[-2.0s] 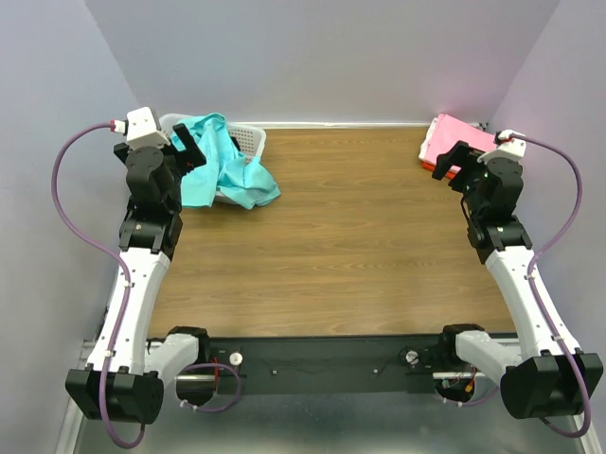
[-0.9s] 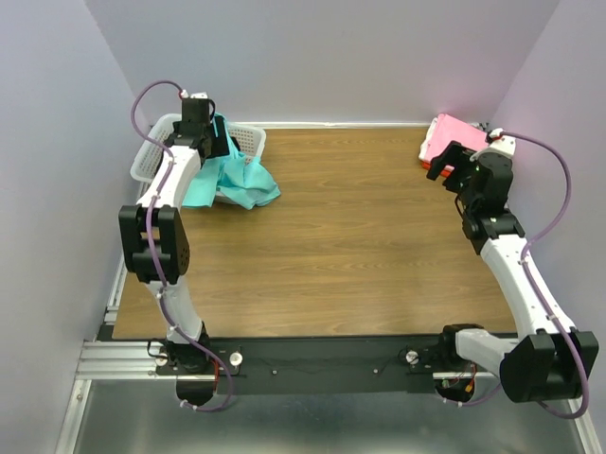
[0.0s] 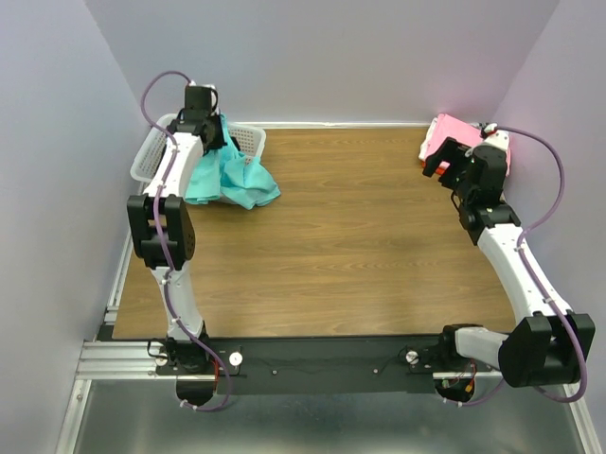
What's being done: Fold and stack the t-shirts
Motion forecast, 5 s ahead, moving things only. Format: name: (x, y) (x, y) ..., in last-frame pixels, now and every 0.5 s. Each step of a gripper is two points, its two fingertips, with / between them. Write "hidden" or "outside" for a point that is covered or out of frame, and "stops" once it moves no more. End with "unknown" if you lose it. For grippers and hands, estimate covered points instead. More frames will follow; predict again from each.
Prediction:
turquoise t-shirt: (225, 167) (241, 115) (311, 171) (342, 225) (338, 221) (342, 218) (358, 207) (364, 203) (365, 203) (364, 201) (375, 187)
robot's left gripper: (218, 143)/(218, 143) (257, 20)/(257, 20) (311, 7)/(311, 7) (290, 121)/(303, 118) (274, 185)/(291, 186) (269, 197)/(286, 198) (268, 183)/(284, 184) (275, 188)/(288, 187) (282, 202)/(294, 200) (286, 198)/(286, 198) (243, 169)/(243, 169)
robot's right gripper: (430, 158)/(459, 169) (429, 156)/(458, 167) (433, 155)/(462, 166) (426, 180)/(455, 190) (390, 234)/(411, 241) (380, 256)/(392, 260) (402, 217)/(402, 217) (425, 209)/(425, 209) (425, 210)/(425, 210) (424, 208)/(424, 208) (443, 170)/(443, 170)

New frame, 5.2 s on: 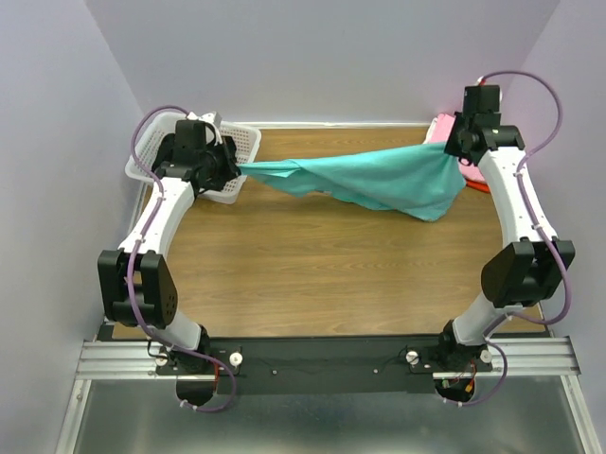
turquoise t-shirt: (381, 180) (372, 186) (356, 195) (347, 195) (347, 195) (343, 187) (344, 178) (364, 191) (359, 205) (356, 213) (356, 213)
robot's left gripper: (238, 171)/(238, 171) (236, 172)/(236, 172) (257, 189)/(257, 189) (256, 191)/(256, 191) (256, 186)/(256, 186) (251, 166)/(251, 166) (188, 132)/(188, 132) (213, 159)/(213, 159) (255, 185)/(255, 185) stops
robot's right gripper: (455, 150)/(455, 150) (458, 133)/(458, 133) (419, 205)/(439, 212) (411, 215)/(426, 222) (410, 221)/(422, 226) (420, 214)/(420, 214) (475, 127)/(475, 127) (472, 150)/(472, 150) (432, 187)/(452, 198) (398, 234)/(409, 240) (398, 238)/(408, 243)

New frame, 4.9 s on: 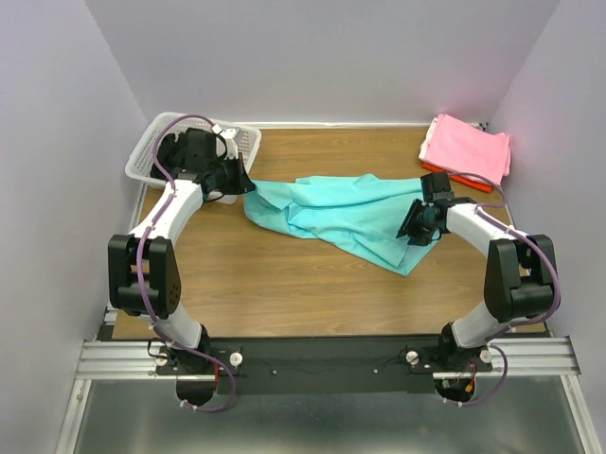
turquoise t-shirt: (356, 213) (356, 213) (355, 212) (355, 212) (353, 211) (350, 210) (350, 210) (351, 210) (356, 198) (362, 187) (348, 132)
robot's left gripper: (254, 187)/(254, 187) (254, 187)/(254, 187) (254, 188)/(254, 188) (254, 188)/(254, 188) (253, 188)/(253, 188) (253, 188)/(253, 188) (253, 189)/(253, 189) (253, 191)/(253, 191) (253, 191)/(253, 191) (248, 165)/(248, 165) (223, 48)/(223, 48)
robot's right gripper: (398, 236)/(408, 242) (401, 243)/(410, 248) (403, 242)/(408, 245) (405, 243)/(405, 243) (409, 219)/(409, 219) (407, 236)/(408, 237) (403, 240)/(407, 242) (403, 240)/(407, 242) (405, 242)/(405, 242) (423, 161)/(423, 161) (472, 65)/(472, 65)

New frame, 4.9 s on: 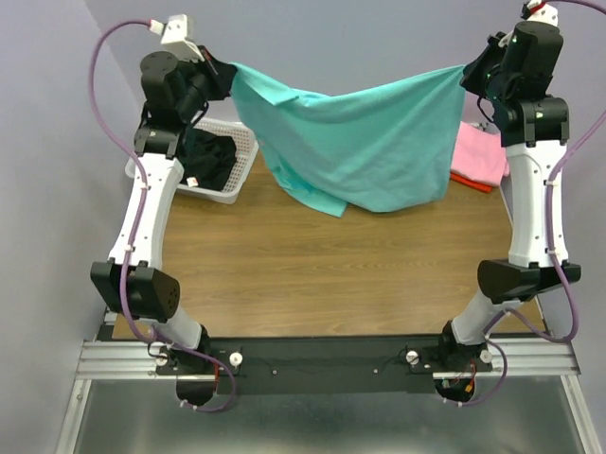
turquoise t-shirt: (356, 141) (327, 109) (339, 165) (343, 135) (343, 116) (344, 155) (342, 203) (343, 218) (346, 216) (347, 216) (355, 213)
robot's left gripper: (232, 67)/(232, 67) (184, 54)/(184, 54) (220, 33)/(220, 33) (270, 30)/(270, 30) (236, 46)/(236, 46) (186, 50)/(186, 50) (265, 58)/(265, 58) (304, 129)/(318, 128) (292, 154)/(307, 156) (282, 193)/(298, 194) (290, 196)/(305, 197)
robot's right gripper: (466, 68)/(466, 68) (510, 68)/(510, 68) (498, 67)/(498, 67) (469, 87)/(469, 87) (499, 102)/(499, 102) (532, 118)/(532, 118) (488, 153)/(488, 153) (451, 181)/(470, 186) (423, 185)/(446, 192) (407, 214)/(428, 224) (415, 213)/(436, 225)

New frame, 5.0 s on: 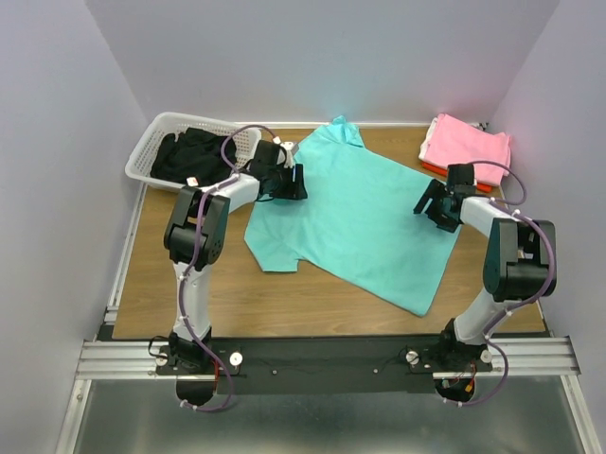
turquoise t-shirt: (356, 213) (368, 214) stops
robot's left gripper: (291, 195)/(306, 196) (301, 189)/(317, 191) (272, 190)/(291, 192) (247, 233)/(266, 232) (254, 241)/(271, 240) (271, 241)/(274, 240) (260, 227)/(260, 227) (244, 242)/(258, 239) (263, 230)/(276, 226) (271, 220)/(284, 217) (281, 189)/(295, 187)
robot's right gripper: (417, 213)/(438, 225) (429, 213)/(450, 227) (423, 201)/(445, 212) (377, 212)/(399, 219) (376, 214)/(399, 221) (376, 217)/(399, 223) (377, 217)/(400, 223) (377, 215)/(400, 220) (377, 216)/(400, 221) (377, 215)/(400, 220) (376, 211)/(399, 216)

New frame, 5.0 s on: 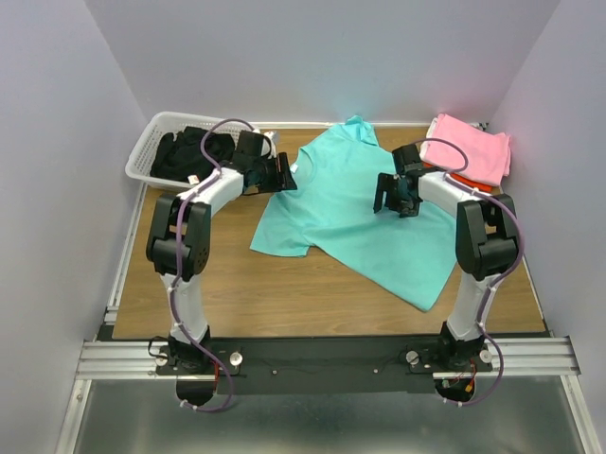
robot's left gripper: (281, 189)/(295, 187) (253, 236)/(265, 234) (246, 249)/(258, 247) (254, 250)/(258, 249) (258, 241)/(258, 241) (257, 220)/(257, 220) (256, 219)/(256, 219) (255, 221)/(255, 221) (256, 222)/(256, 222) (255, 221)/(255, 221) (251, 220)/(251, 220)
robot's right gripper: (376, 211)/(399, 216) (371, 212)/(393, 217) (370, 213)/(392, 218) (370, 214)/(393, 219) (378, 215)/(402, 220) (376, 257)/(400, 262) (393, 284)/(417, 297) (406, 299)/(425, 310) (409, 303)/(425, 313) (411, 302)/(426, 312) (413, 305)/(417, 306)

